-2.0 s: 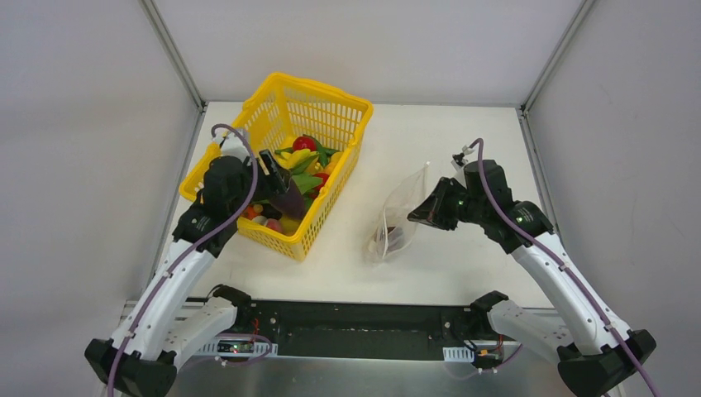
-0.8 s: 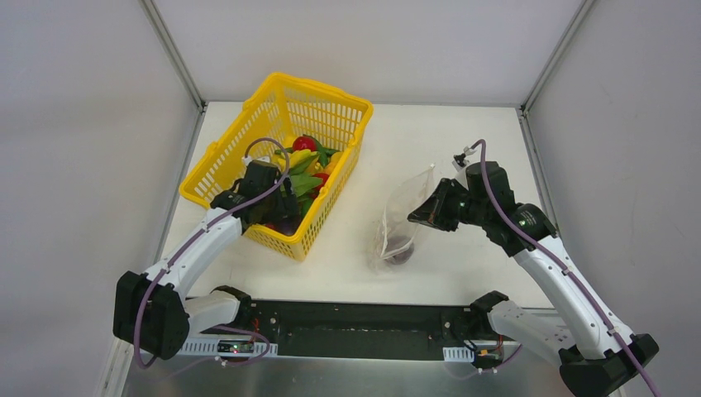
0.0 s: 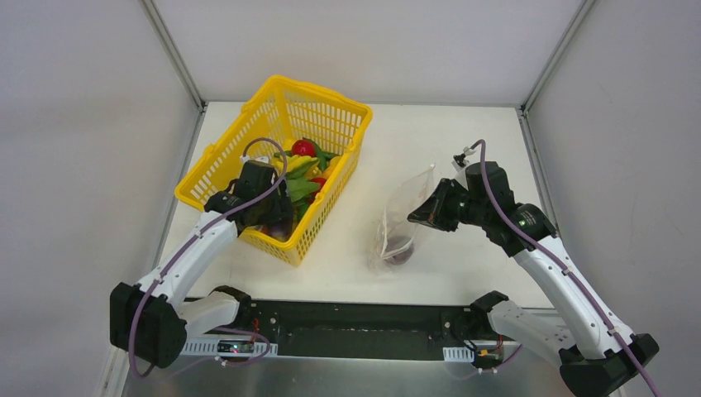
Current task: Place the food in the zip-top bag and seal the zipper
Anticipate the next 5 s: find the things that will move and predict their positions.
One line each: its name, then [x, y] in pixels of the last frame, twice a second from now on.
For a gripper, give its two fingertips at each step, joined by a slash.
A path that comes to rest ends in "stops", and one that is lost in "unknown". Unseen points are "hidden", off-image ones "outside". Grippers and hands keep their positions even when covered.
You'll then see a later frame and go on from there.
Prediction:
purple eggplant: [277, 219] [267, 213] [281, 171] [366, 177] [396, 187] [396, 199] [406, 222] [412, 233] stops
robot's left gripper: [271, 216]/[293, 212] [255, 199]/[278, 193] [273, 155]/[294, 153] [376, 155]/[393, 169] [390, 163]/[411, 176] [384, 181]/[405, 196] [372, 181]/[401, 204] [313, 172]/[347, 189] [264, 187]/[300, 191] [246, 212]/[282, 215] [247, 226]/[281, 232]

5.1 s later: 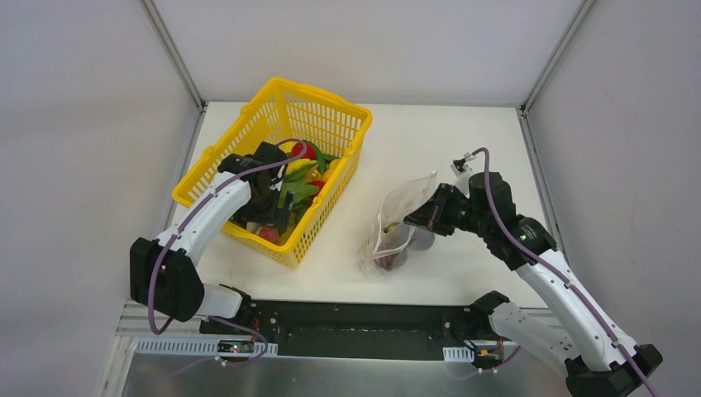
white mushroom-like food: [251, 227] [251, 227] [251, 227] [249, 226] hidden hidden [282, 173] [359, 171] [371, 195] [383, 219] [390, 234]
robot's left gripper: [246, 227]/[280, 233] [238, 228]/[269, 233] [235, 226]/[260, 232] [243, 231]/[258, 234] [247, 233]/[248, 233] [237, 205]/[239, 205] [283, 177]/[284, 177] [361, 182]/[362, 182] [402, 205]/[402, 205] [372, 213]/[389, 222] [303, 186]/[333, 197]

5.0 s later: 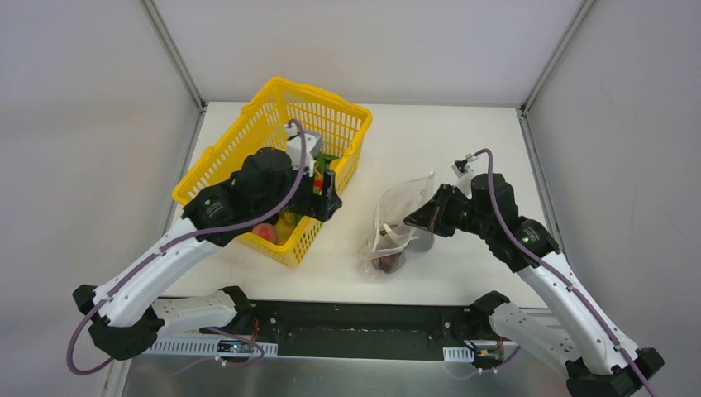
pink peach: [265, 234] [263, 235] [259, 240] [259, 240] [259, 240] [261, 240] [283, 233] [300, 224] [294, 217] [299, 210] [328, 197]
small orange pumpkin: hidden [242, 223] [238, 229] [237, 229] [235, 228] [235, 228] [248, 229] [262, 229] stops
robot's left gripper: [312, 188]/[341, 200] [241, 209]/[278, 211] [242, 226]/[277, 226] [243, 230]/[277, 230] [248, 238]/[279, 239] [254, 243]/[274, 243] [276, 229]/[295, 228] [292, 219]/[311, 218] [283, 217]/[302, 218] [281, 207]/[300, 209] [313, 191]/[327, 196]

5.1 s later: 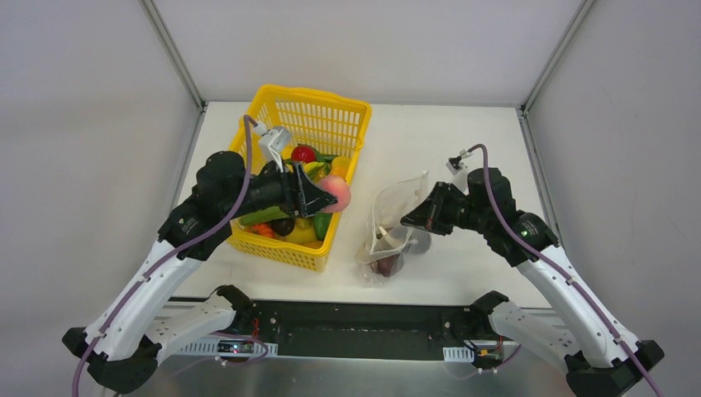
clear zip-top bag: [393, 228] [394, 228] [397, 228] [398, 227] [396, 225] [394, 224] [398, 224] [410, 226] stops
white mushroom-like food: [386, 236] [387, 237] [388, 239] [387, 241] [384, 240] [380, 239] [385, 239] [401, 239] stops
pink peach: [334, 194] [381, 204] [393, 214] [394, 229] [392, 227] [390, 226] [398, 224] [419, 222] [419, 218] stops
dark red fruit: [384, 263] [385, 264] [388, 265] [388, 265] [381, 260] [374, 256] [379, 256] [401, 262] stops
robot's left gripper: [324, 191]/[337, 197] [377, 205]/[392, 213] [377, 200]/[399, 212] [366, 203]/[388, 217] [369, 221]/[381, 229] [373, 220]/[375, 221] [378, 209]/[379, 209] [388, 218]/[394, 221] [363, 203]/[389, 220] [277, 191]/[312, 199] [243, 216]/[279, 219]
robot's right gripper: [402, 220]/[402, 220] [402, 221]/[402, 221] [403, 221]/[403, 221] [405, 220]/[405, 220] [406, 218]/[406, 218] [407, 219]/[407, 219] [423, 212]/[423, 212] [424, 213]/[424, 213] [418, 216]/[418, 216] [415, 217]/[415, 217] [412, 218]/[412, 218]

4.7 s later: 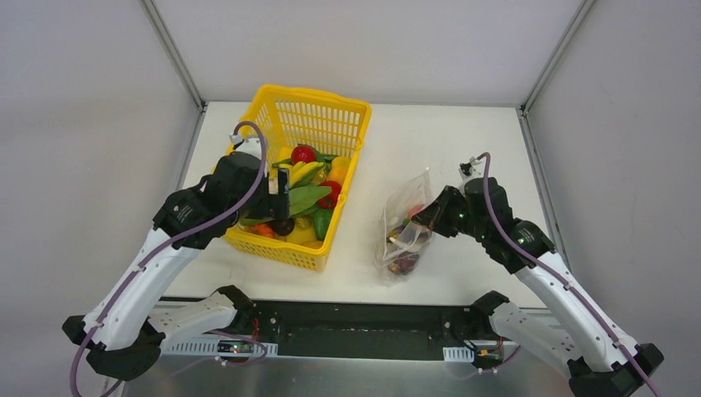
small orange pumpkin: [262, 229] [262, 229] [262, 229] [262, 229] [262, 229] hidden hidden hidden hidden [306, 205] [357, 210]
robot's left gripper: [250, 198]/[289, 202] [242, 218]/[278, 222] [244, 229]/[278, 232] [248, 232]/[280, 235] [254, 232]/[276, 234] [277, 233]/[297, 233] [275, 234]/[299, 235] [278, 230]/[294, 231] [272, 222]/[290, 223] [285, 204]/[300, 206] [367, 206]/[379, 214]

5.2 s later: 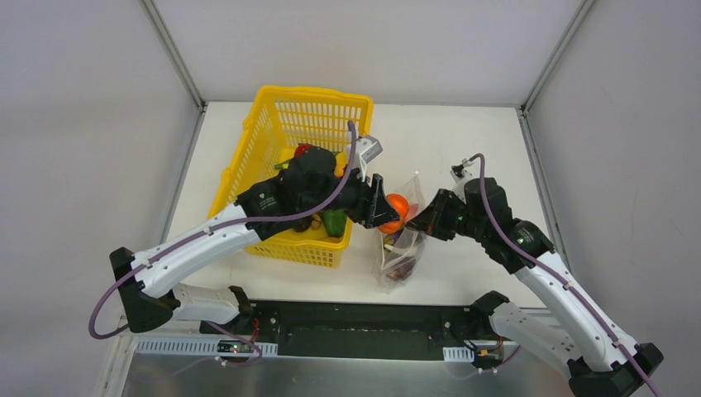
small orange pumpkin: [392, 213] [393, 226] [392, 236] stops
robot's left gripper: [387, 205]/[399, 214] [385, 210]/[404, 223] [378, 205]/[399, 220] [302, 188]/[336, 199] [294, 216]/[327, 220] [303, 238]/[334, 242] [307, 246]/[336, 249] [306, 238]/[328, 240] [300, 237]/[328, 239] [301, 239]/[330, 241] [310, 239]/[329, 239]

